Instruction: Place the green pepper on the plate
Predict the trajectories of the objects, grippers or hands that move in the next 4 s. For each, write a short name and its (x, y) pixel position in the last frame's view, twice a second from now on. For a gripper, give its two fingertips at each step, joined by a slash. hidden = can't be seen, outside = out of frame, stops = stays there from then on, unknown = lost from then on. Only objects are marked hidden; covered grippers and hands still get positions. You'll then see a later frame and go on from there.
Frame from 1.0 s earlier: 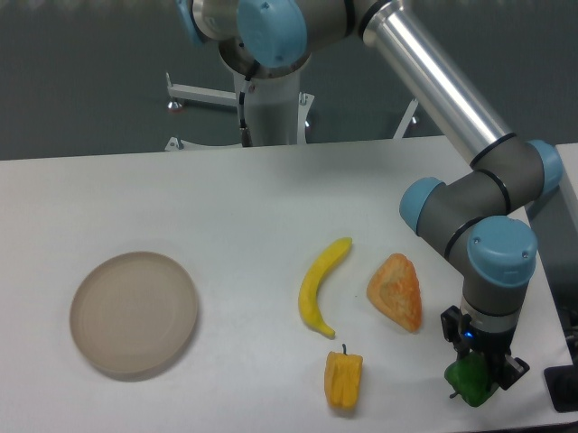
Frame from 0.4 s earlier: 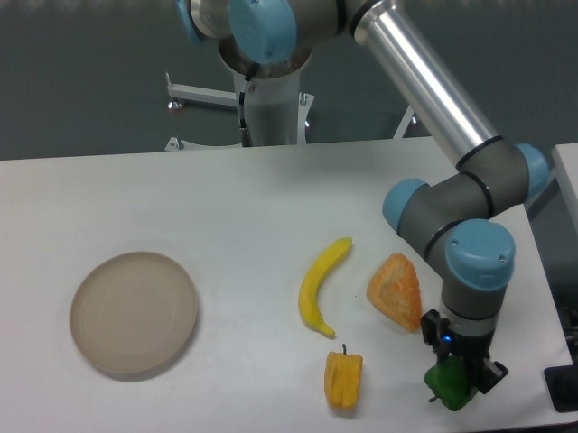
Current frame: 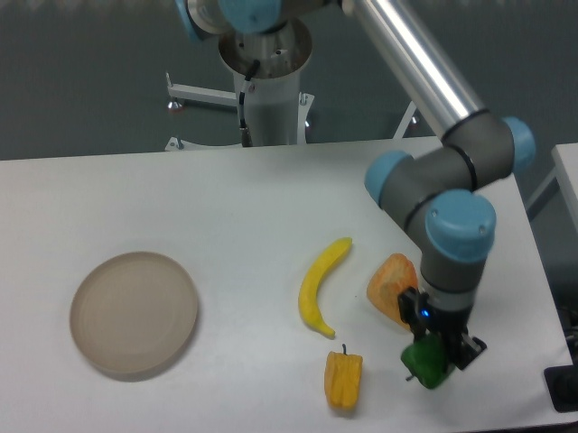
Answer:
green pepper: (428, 360) (356, 316) (256, 301) (170, 304) (143, 310) (137, 310) stops
gripper: (442, 363)/(426, 349) (375, 311)/(359, 300) (261, 295)/(243, 288) (176, 297)/(158, 293) (153, 309)/(135, 304) (147, 309)/(129, 304) (149, 310)/(127, 304) (158, 310)/(117, 298) (199, 312)/(149, 297)

